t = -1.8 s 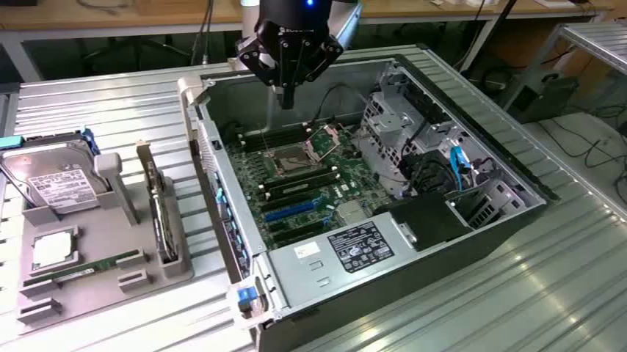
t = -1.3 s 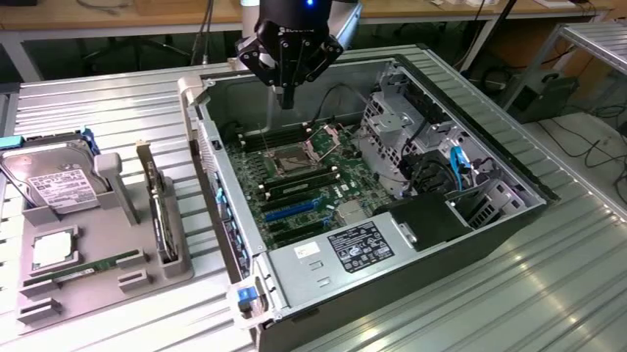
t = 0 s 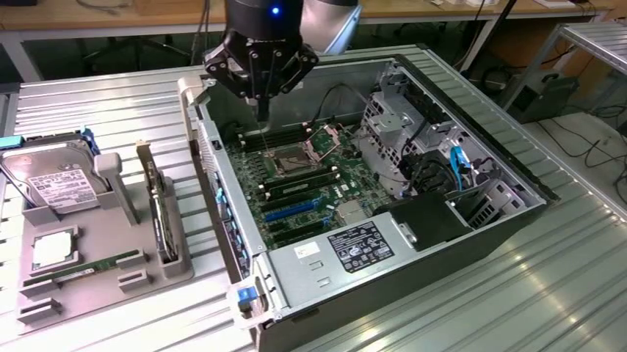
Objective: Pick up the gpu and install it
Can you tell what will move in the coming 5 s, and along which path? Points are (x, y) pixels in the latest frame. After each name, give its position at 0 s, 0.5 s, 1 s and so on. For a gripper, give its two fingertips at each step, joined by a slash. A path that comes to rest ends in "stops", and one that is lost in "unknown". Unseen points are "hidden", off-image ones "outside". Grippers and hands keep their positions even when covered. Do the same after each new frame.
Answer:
gripper: (260, 118)/(260, 118) (247, 125)/(247, 125) (229, 133)/(229, 133) (208, 142)/(208, 142) (186, 151)/(185, 152) (163, 162)/(162, 162) (154, 169)/(154, 169) (154, 169)/(153, 169) (154, 169)/(153, 169) (156, 168)/(151, 169) (165, 167)/(143, 171)

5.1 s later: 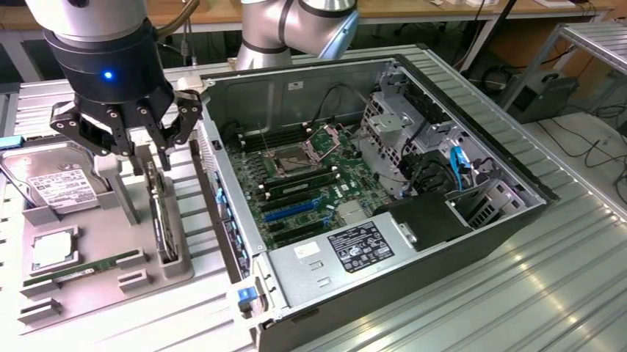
gripper: (165, 168)/(141, 172) (159, 176)/(136, 180) (160, 180)/(137, 185) (161, 186)/(138, 190) (161, 193)/(139, 197) (162, 198)/(141, 202) (164, 203)/(143, 207) (166, 206)/(145, 210) (167, 209)/(147, 213) stops

